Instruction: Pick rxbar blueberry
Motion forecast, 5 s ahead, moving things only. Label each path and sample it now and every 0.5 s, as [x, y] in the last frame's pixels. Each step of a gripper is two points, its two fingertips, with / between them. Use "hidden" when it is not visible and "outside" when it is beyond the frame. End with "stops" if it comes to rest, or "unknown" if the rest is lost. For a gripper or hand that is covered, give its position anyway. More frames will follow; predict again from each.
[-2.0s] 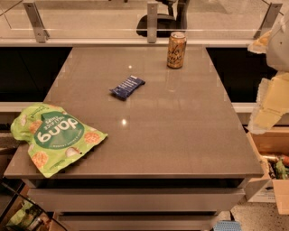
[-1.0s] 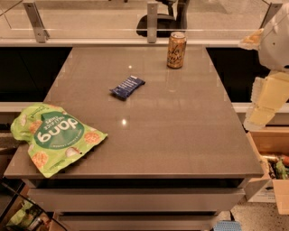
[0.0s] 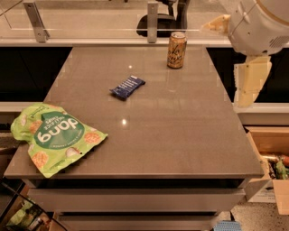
robot gripper: [200, 29]/[238, 110] [181, 25]/[229, 100] [165, 27]/[219, 94] [153, 35]/[206, 94] [142, 39]/[193, 93] [136, 42]/[186, 90] [131, 45]/[179, 86] [126, 51]/[173, 88] [120, 58]/[167, 90] [115, 64]/[162, 92] [109, 69]/[157, 93]

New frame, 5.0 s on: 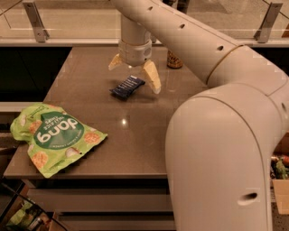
blue RXBAR blueberry bar: [128, 88] [128, 88] [128, 88] [128, 88] [128, 88] [128, 88] [129, 88] [128, 87] [129, 83] [131, 78] [135, 73]
robot gripper: [109, 69]/[157, 93] [103, 70]/[152, 92] [102, 72]/[149, 93] [103, 74]/[148, 94] [107, 78]/[145, 95] [113, 81]/[143, 94] [122, 83]/[137, 90] [121, 82]/[136, 89] [122, 79]/[137, 86] [125, 74]/[140, 82] [129, 68]/[144, 77]

